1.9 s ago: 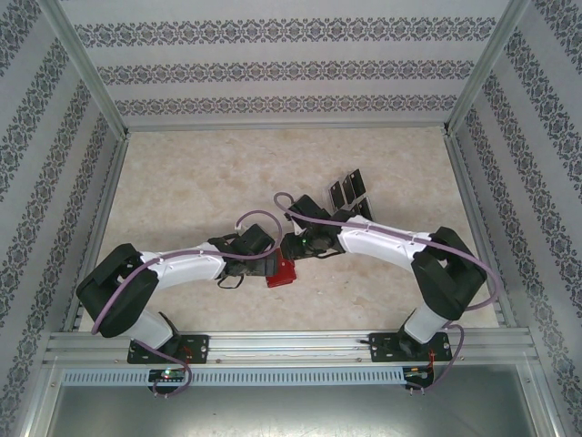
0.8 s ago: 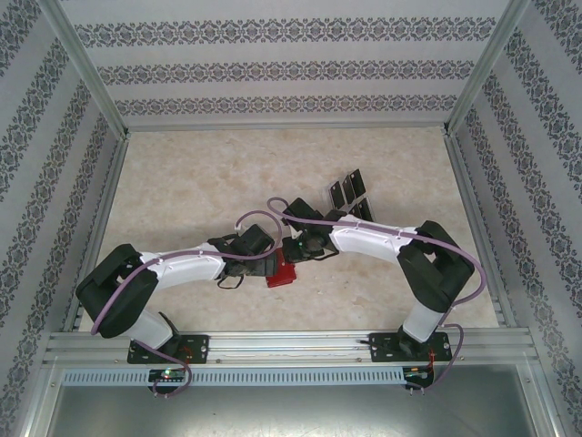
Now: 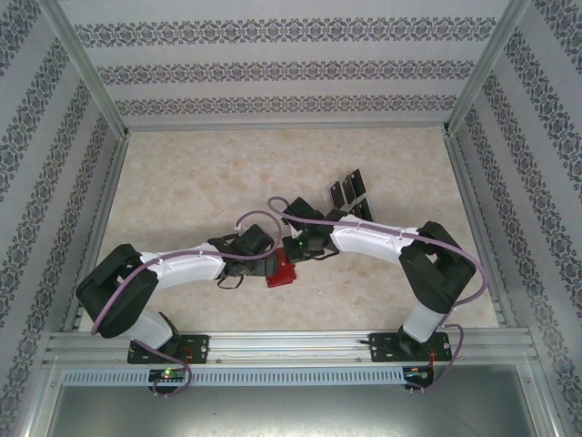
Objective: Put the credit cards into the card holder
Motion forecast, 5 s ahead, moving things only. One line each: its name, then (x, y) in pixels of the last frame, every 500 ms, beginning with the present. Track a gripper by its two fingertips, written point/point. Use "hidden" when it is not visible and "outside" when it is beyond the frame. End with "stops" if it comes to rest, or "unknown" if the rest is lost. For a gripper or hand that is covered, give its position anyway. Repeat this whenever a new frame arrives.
robot's left gripper: (238, 263)/(269, 264) (238, 263)/(269, 264) (238, 263)/(269, 264) (238, 263)/(269, 264) (238, 262)/(269, 264) (238, 263)/(269, 264) (238, 263)/(269, 264) (238, 263)/(269, 264) (231, 259)/(263, 259) (224, 253)/(256, 251) (227, 259)/(258, 257)
robot's right gripper: (290, 256)/(291, 256) (285, 255)/(286, 255) (284, 260)/(284, 260) (283, 260)/(284, 260) (283, 261)/(283, 261) (283, 261)/(284, 261) (283, 261)/(283, 261) (282, 263)/(283, 263) (278, 264)/(278, 264) stops

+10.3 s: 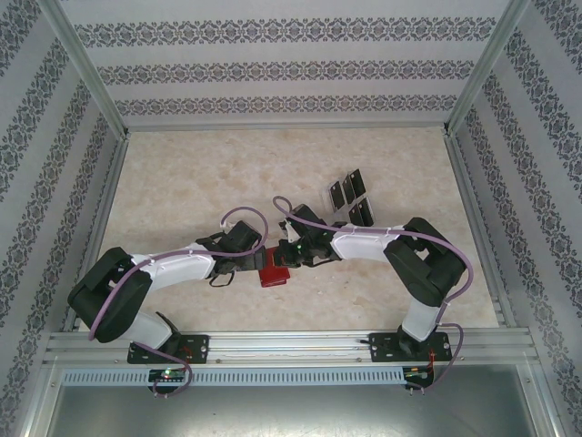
robot's right gripper: (275, 262)/(276, 263) (273, 260)/(277, 260) (275, 260)/(276, 260) (274, 259)/(275, 259) (275, 260)/(276, 260) (275, 259)/(276, 259) (277, 259)/(277, 259) (278, 261)/(278, 261) (277, 263)/(277, 263) (275, 265)/(276, 265) (273, 251)/(285, 249)

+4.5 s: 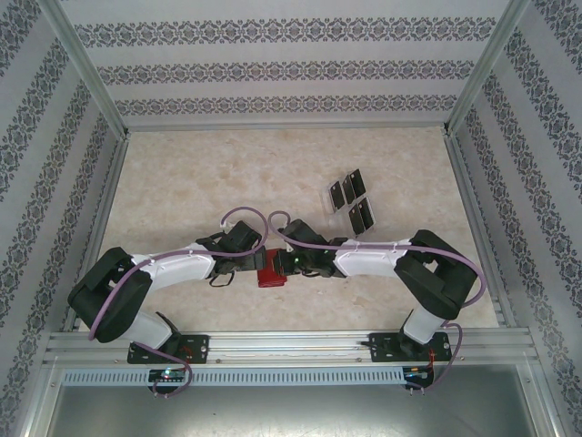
robot's left gripper: (227, 259)/(258, 257) (227, 259)/(258, 257) (228, 257)/(259, 253) (213, 254)/(243, 246) (206, 258)/(236, 247) (206, 259)/(236, 248) (207, 259)/(237, 249) (213, 261)/(243, 253) stops
robot's right gripper: (275, 265)/(276, 265) (272, 252)/(284, 250) (280, 267)/(292, 264) (272, 266)/(283, 263) (274, 266)/(282, 263) (276, 266)/(282, 264) (278, 265)/(280, 264) (276, 262)/(276, 262) (271, 259)/(272, 259) (269, 262)/(270, 261) (268, 264)/(269, 264)

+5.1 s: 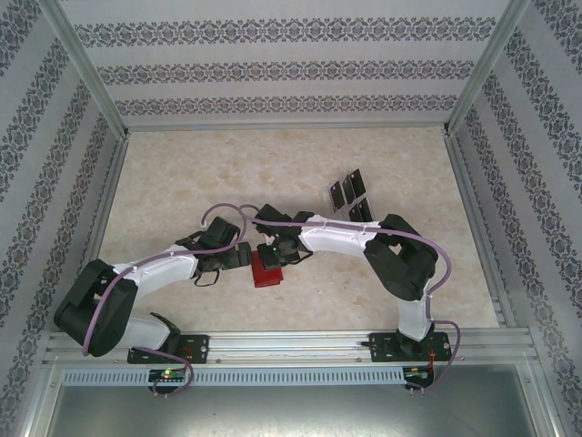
robot's left gripper: (215, 262)/(245, 256) (215, 262)/(245, 256) (215, 261)/(245, 255) (215, 261)/(245, 255) (215, 260)/(245, 255) (216, 240)/(247, 233) (165, 200)/(201, 193) (136, 222)/(172, 216) (161, 221)/(194, 220) (172, 206)/(203, 206) (171, 202)/(202, 203)
robot's right gripper: (268, 265)/(269, 265) (269, 264)/(269, 264) (268, 264)/(268, 264) (269, 264)/(269, 264) (266, 261)/(275, 261) (259, 233)/(283, 232) (369, 158)/(401, 170) (411, 191)/(443, 203) (388, 197)/(420, 203) (382, 194)/(413, 196) (381, 196)/(412, 198)

